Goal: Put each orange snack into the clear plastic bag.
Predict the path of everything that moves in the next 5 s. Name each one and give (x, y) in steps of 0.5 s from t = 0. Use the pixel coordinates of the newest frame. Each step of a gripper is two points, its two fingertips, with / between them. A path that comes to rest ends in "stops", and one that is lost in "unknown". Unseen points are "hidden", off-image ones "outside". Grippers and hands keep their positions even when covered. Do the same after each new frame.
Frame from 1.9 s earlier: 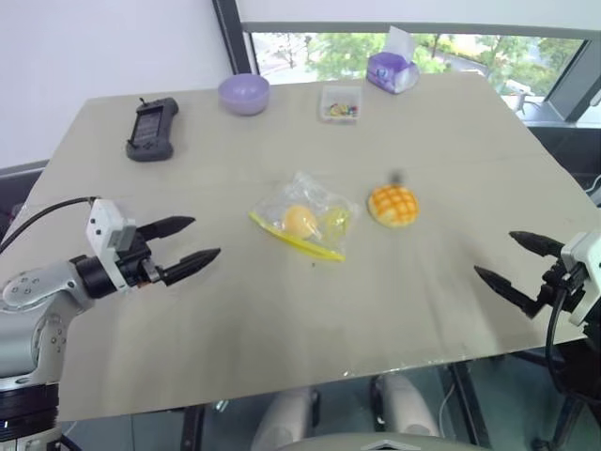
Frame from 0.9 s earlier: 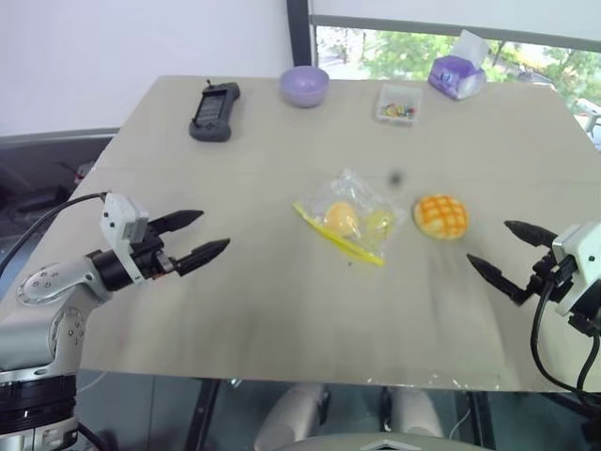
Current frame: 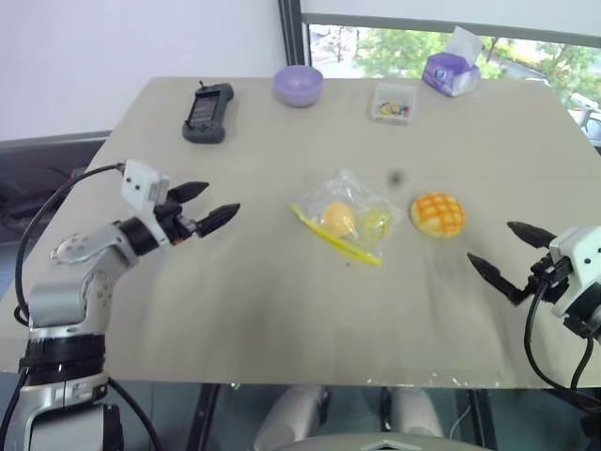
clear zip bag with yellow seal: (347, 217) (346, 216) (347, 217) (345, 217) (327, 225) (320, 230) (324, 217) (325, 206) (322, 207) (317, 205) (312, 200)
orange crosshatched bun: (438, 215) (434, 212) (431, 210) (428, 209) (426, 209) (429, 210) (430, 210) (424, 209) (420, 209) (418, 210) (414, 209)
left gripper: (209, 183)/(240, 204) (300, 187)/(307, 190) (327, 200)/(331, 203) (305, 207)/(308, 210) (278, 232)/(281, 235) (284, 239)/(286, 241) (306, 218)/(308, 219) (314, 203)/(316, 205) (303, 201)/(305, 203) (296, 199)/(298, 201) (299, 192)/(301, 194)
right gripper: (507, 223)/(467, 253) (488, 220)/(447, 249) (469, 228)/(428, 258) (462, 232)/(423, 263) (452, 229)/(416, 263) (443, 228)/(409, 262) (426, 220)/(395, 254) (389, 209)/(365, 244) (372, 212)/(354, 248) (365, 208)/(350, 244) (349, 201)/(331, 236)

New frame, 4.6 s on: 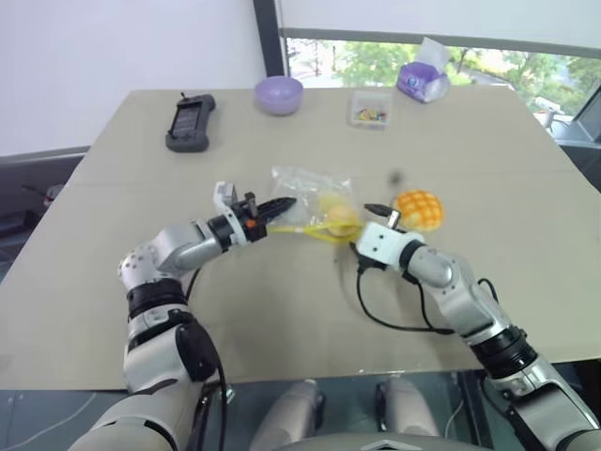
clear zip bag with yellow seal: (316, 205) (311, 199) (308, 200) (322, 202) (337, 201) (318, 195) (310, 188) (312, 187) (315, 180) (317, 186) (323, 186)
orange crosshatched bun: (418, 210) (412, 209) (411, 209) (411, 209) (435, 205) hidden hidden hidden (432, 207) (433, 207) hidden
left gripper: (295, 198)/(297, 200) (300, 190)/(302, 192) (298, 193)/(300, 195) (295, 216)/(297, 218) (285, 203)/(287, 205) (316, 206)/(328, 229) (300, 193)/(313, 214) (305, 200)/(311, 209) (303, 190)/(307, 193) (297, 191)/(303, 195) (294, 194)/(302, 198)
right gripper: (363, 206)/(348, 241) (345, 200)/(327, 235) (342, 197)/(320, 230) (355, 199)/(346, 211) (375, 191)/(372, 195) (358, 180)/(355, 185) (350, 176)/(348, 179) (350, 174)/(348, 177) (354, 174)/(350, 179) (361, 175)/(357, 179) (357, 168)/(353, 172)

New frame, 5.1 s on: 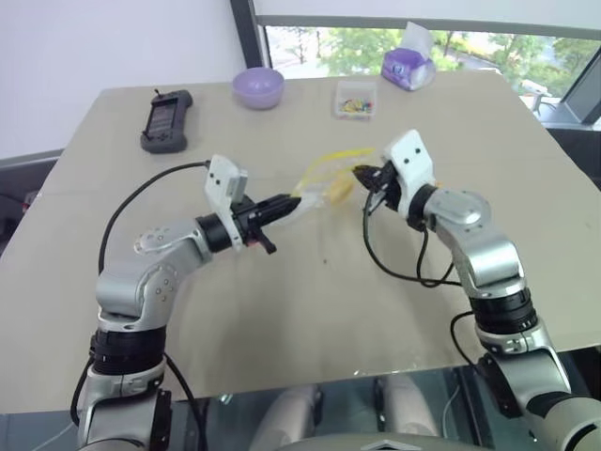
clear zip bag with yellow seal: (324, 185) (329, 192) (321, 197) (316, 205) (315, 207) (315, 202) (321, 192) (319, 195) (319, 198) stops
orange crosshatched bun: hidden (430, 201) hidden (429, 202) (425, 202) (428, 202) (431, 202) (425, 201) (425, 190) (390, 191) (351, 201)
left gripper: (294, 195)/(301, 198) (289, 204)/(295, 209) (293, 209)/(300, 212) (298, 225)/(303, 229) (295, 234)/(300, 238) (294, 225)/(300, 229) (294, 206)/(300, 210) (288, 220)/(293, 222) (285, 217)/(291, 221) (291, 213)/(297, 217) (298, 221)/(304, 226)
right gripper: (356, 166)/(352, 170) (399, 169)/(381, 189) (371, 186)/(367, 191) (359, 191)/(356, 194) (347, 201)/(345, 206) (363, 177)/(345, 206) (412, 162)/(379, 195) (439, 193)/(406, 212) (433, 193)/(424, 199) (406, 193)/(398, 205) (372, 201)/(364, 212)

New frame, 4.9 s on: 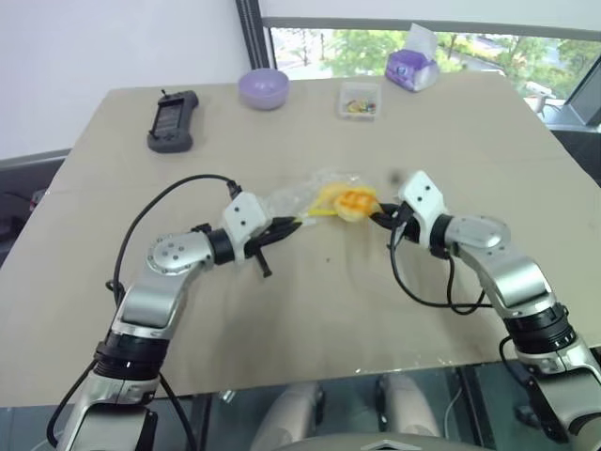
clear zip bag with yellow seal: (316, 197) (307, 204) (304, 202) (300, 197) (302, 188) (308, 180) (309, 188) (307, 197) (311, 199) (340, 191) (362, 190)
orange crosshatched bun: (355, 203) (336, 193) (325, 196) (316, 195) (303, 188) (305, 182) (304, 191) (304, 200) (312, 199) (338, 190) (359, 186)
left gripper: (297, 218)/(303, 223) (304, 235)/(308, 240) (303, 230)/(306, 235) (300, 218)/(302, 223) (287, 196)/(291, 201) (283, 180)/(289, 186) (281, 196)/(287, 201) (280, 211)/(286, 217) (278, 211)/(285, 215) (291, 165)/(299, 170) (319, 192)/(323, 196)
right gripper: (377, 204)/(368, 215) (354, 189)/(346, 199) (342, 194)/(336, 206) (331, 193)/(327, 206) (334, 181)/(326, 200) (365, 188)/(355, 206) (361, 180)/(354, 201) (350, 175)/(348, 196) (356, 179)/(356, 187) (403, 170)/(399, 179) (417, 188)/(416, 194)

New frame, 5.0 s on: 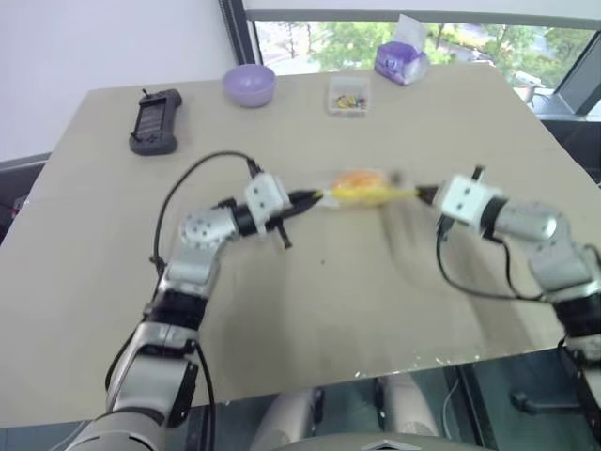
clear zip bag with yellow seal: (362, 190) (348, 200) (348, 200) (346, 200) (346, 200) (346, 200) (345, 199) (346, 201) (332, 196) stops
orange crosshatched bun: (359, 186) (338, 199) (342, 199) (342, 198) (341, 199) (341, 199) (342, 199) (340, 201) (323, 197) stops
left gripper: (319, 192)/(323, 196) (307, 201)/(310, 206) (315, 203)/(317, 208) (317, 206)/(319, 210) (315, 206)/(318, 210) (313, 206)/(316, 210) (313, 207)/(316, 212) (317, 208)/(319, 213) (294, 195)/(297, 200) stops
right gripper: (417, 188)/(416, 194) (421, 203)/(408, 225) (350, 198)/(345, 216) (320, 198)/(319, 212) (317, 200)/(317, 211) (314, 203)/(314, 210) (315, 205)/(315, 210) (337, 203)/(337, 209) (419, 190)/(417, 196) (424, 188)/(421, 194) (412, 184)/(410, 193)

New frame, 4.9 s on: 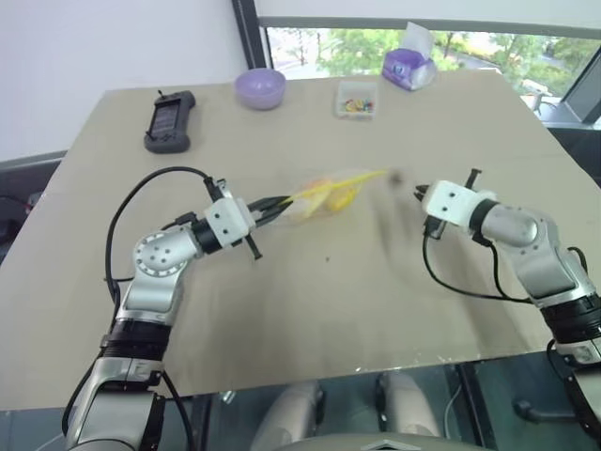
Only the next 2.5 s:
clear zip bag with yellow seal: (332, 195) (331, 196) (330, 198) (341, 190) (354, 194) (350, 226)
orange crosshatched bun: (319, 196) (318, 198) (316, 200) (330, 193) (346, 197) (344, 220)
left gripper: (292, 196)/(295, 201) (296, 205)/(299, 209) (298, 210)/(301, 214) (304, 185)/(308, 190) (311, 184)/(315, 192) (305, 239)/(312, 262)
right gripper: (415, 187)/(413, 194) (400, 171)/(396, 188) (384, 166)/(381, 184) (391, 160)/(393, 167) (409, 185)/(411, 194) (393, 255)/(393, 268)

